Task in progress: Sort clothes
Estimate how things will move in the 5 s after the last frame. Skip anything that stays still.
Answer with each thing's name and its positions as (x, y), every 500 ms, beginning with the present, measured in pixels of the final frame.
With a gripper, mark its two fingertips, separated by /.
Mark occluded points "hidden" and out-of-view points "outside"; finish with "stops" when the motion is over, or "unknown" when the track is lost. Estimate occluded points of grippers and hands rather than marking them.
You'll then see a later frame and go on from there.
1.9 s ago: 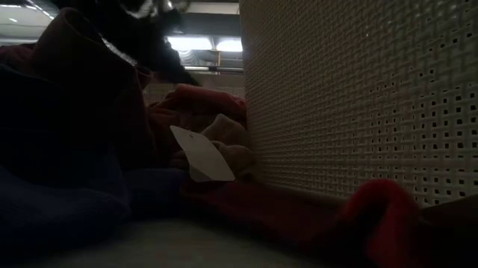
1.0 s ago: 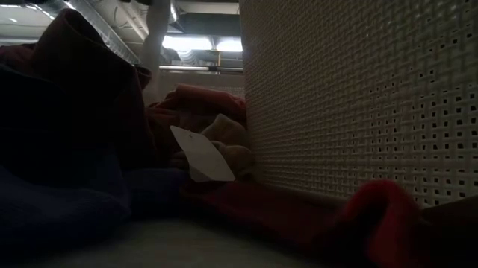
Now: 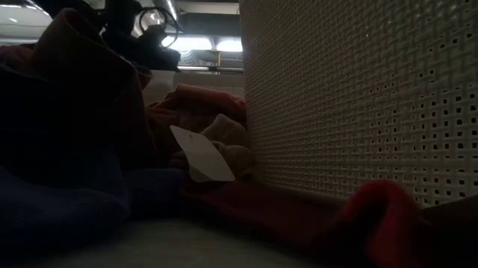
robot's left gripper: (174, 71)/(178, 71) (164, 47)/(169, 43) (148, 74)/(150, 65) (148, 63)/(153, 58) (134, 76)/(136, 67) (146, 77)/(153, 72) (148, 44)/(156, 39) (151, 49)/(149, 40) (141, 67)/(135, 58) (149, 117)/(154, 120) (165, 138)/(168, 140)
robot's right gripper: outside/(269, 2) (263, 13)/(270, 17) outside outside/(277, 7) (276, 9)/(279, 15) (273, 12)/(276, 18) (273, 12)/(276, 18) (272, 7)/(274, 15) outside/(268, 3) outside/(268, 3) outside/(268, 2)

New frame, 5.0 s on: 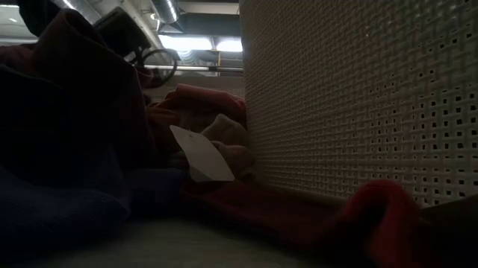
small pink sock: hidden hidden hidden hidden hidden (197, 86) (186, 43) (185, 29) (187, 25) hidden hidden
robot's left gripper: (163, 139)/(166, 142) (174, 125)/(180, 127) (182, 145)/(189, 148) (181, 155)/(189, 159) (183, 168)/(185, 171) (189, 111)/(189, 111) (176, 24)/(176, 23) (175, 23)/(175, 22) (174, 12)/(174, 12) (174, 13)/(172, 9) (157, 25)/(152, 18)
robot's right gripper: outside/(268, 2) outside/(268, 1) outside/(268, 1) outside outside/(268, 3) outside outside outside/(199, 7) (177, 6)/(186, 18) (180, 9)/(181, 9) outside

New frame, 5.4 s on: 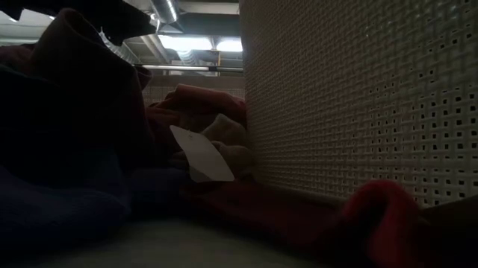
robot's left gripper: (155, 29)/(150, 22) (155, 33)/(151, 26) (154, 37)/(150, 31) (154, 39)/(149, 33) (138, 67)/(131, 60) (128, 89)/(120, 83) (134, 52)/(120, 41) (149, 45)/(135, 36) (189, 94)/(181, 92) (201, 111)/(194, 115) (210, 116)/(208, 117)
robot's right gripper: outside outside outside/(367, 1) outside outside/(212, 4) (197, 14)/(200, 29) outside outside outside stops

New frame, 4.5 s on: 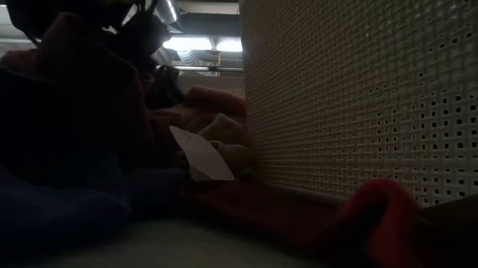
coral sock: (205, 104) (206, 106) (193, 73) (192, 63) (191, 53) (197, 36) (207, 19) hidden hidden hidden hidden
robot's left gripper: (201, 111)/(194, 115) (210, 116)/(208, 117) (188, 40)/(188, 40) (175, 3)/(175, 3) outside (150, 15)/(143, 9) (134, 37)/(125, 32) stops
robot's right gripper: outside outside outside outside/(178, 21) (173, 24)/(174, 24) outside outside outside outside (391, 6)/(391, 14) outside

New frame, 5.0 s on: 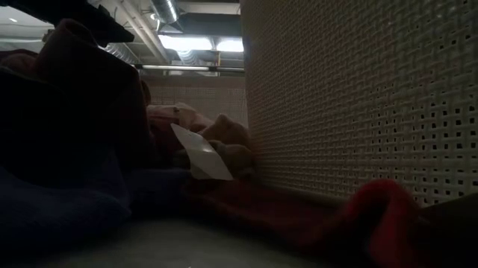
red sock with paper tag: (302, 214) (302, 214) (300, 218) (295, 223) (291, 228) stops
white woven plastic basket: (360, 101) (360, 101) (362, 104) (366, 108) (370, 111) stops
robot's right gripper: outside (330, 14)/(343, 21) (350, 64)/(364, 67) (376, 49)/(392, 54) (397, 20)/(414, 29) outside (211, 24)/(220, 41) (196, 83)/(208, 92) (231, 112)/(238, 114) (255, 150)/(260, 148) (258, 152)/(258, 151)

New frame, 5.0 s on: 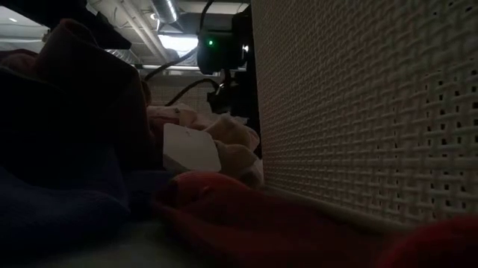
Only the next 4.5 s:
white sock: (238, 128) (232, 112) (221, 78) (218, 65) (215, 51) (211, 37) hidden hidden hidden hidden
robot's right gripper: (258, 152)/(258, 151) (243, 89)/(243, 89) (232, 26)/(233, 26) outside outside outside (210, 25)/(213, 27) (203, 14)/(213, 23) (194, 52)/(202, 58) (185, 87)/(193, 93)

